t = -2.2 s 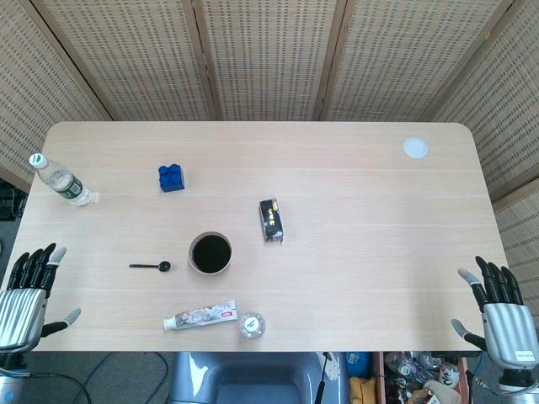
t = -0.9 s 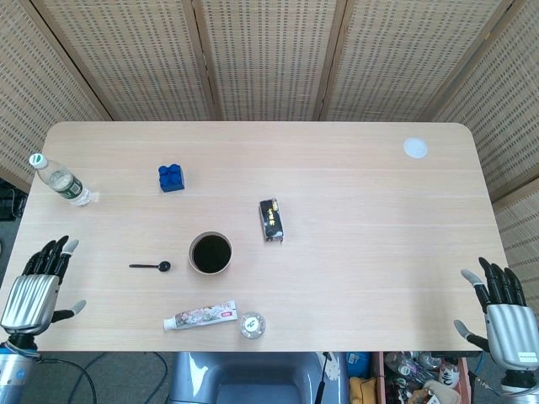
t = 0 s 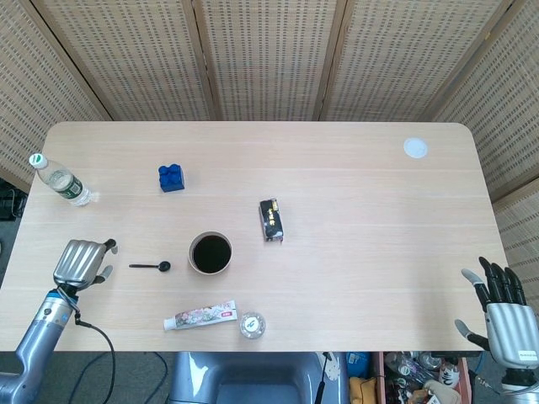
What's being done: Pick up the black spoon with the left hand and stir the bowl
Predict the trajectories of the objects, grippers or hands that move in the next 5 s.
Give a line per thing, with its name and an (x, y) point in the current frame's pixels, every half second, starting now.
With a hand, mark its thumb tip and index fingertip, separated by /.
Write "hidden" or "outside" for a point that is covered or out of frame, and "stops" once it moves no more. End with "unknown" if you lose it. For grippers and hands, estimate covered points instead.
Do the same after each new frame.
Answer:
black spoon: (152, 266) (152, 266) (152, 266) (152, 266) (152, 266) (150, 268) (147, 270) (147, 255) (167, 245) (194, 248) hidden
left robot hand: (110, 267)/(115, 251) (121, 265)/(125, 252) (128, 268)/(131, 258) (133, 269)/(136, 261) (136, 269)/(138, 262) (135, 270)/(137, 264) (132, 272)/(135, 265) (129, 253)/(133, 246) (154, 241)/(159, 234) (190, 242)/(195, 236) (210, 247)/(215, 241)
right robot hand: (456, 321)/(463, 270) (459, 322)/(466, 272) (460, 323)/(468, 272) (463, 324)/(471, 273) stops

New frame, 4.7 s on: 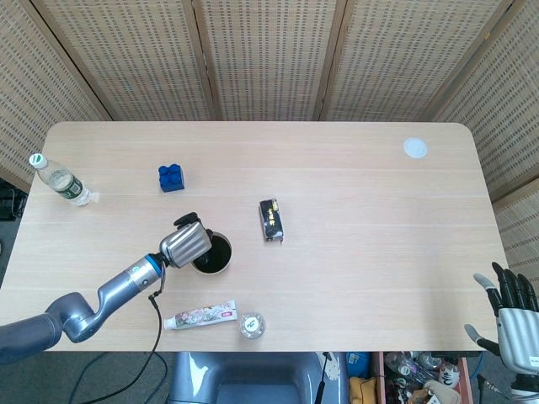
left robot hand: (202, 244)/(207, 238) (215, 250)/(220, 243) (222, 244)/(227, 238) (214, 243)/(219, 237) (224, 247)/(229, 240) (221, 241)/(227, 235) (216, 253)/(221, 247) (224, 244)/(229, 237) (218, 247)/(222, 240) (221, 251)/(226, 244) (222, 245)/(227, 238)

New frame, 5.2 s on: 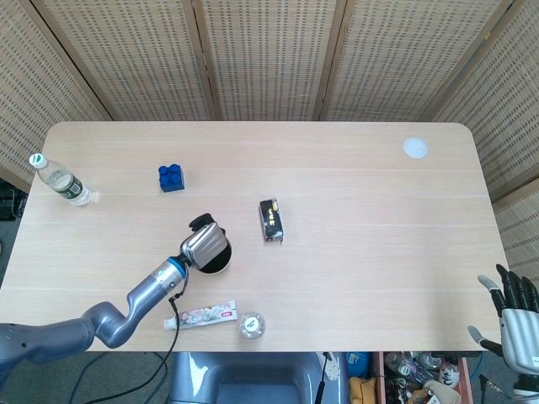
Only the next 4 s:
left robot hand: (218, 241)/(223, 234) (220, 251)/(225, 244) (226, 245)/(231, 238) (220, 250)/(226, 243) (227, 244)/(232, 238) (213, 245)/(219, 239) (207, 244)/(218, 233) (194, 243)/(211, 215) (148, 260)/(159, 213)
right robot hand: (470, 327)/(479, 277) (469, 327)/(479, 277) (473, 329)/(483, 278) (471, 328)/(480, 277) (472, 329)/(483, 278) (469, 327)/(479, 276) (470, 327)/(479, 276) (469, 325)/(478, 274) (461, 320)/(468, 269)

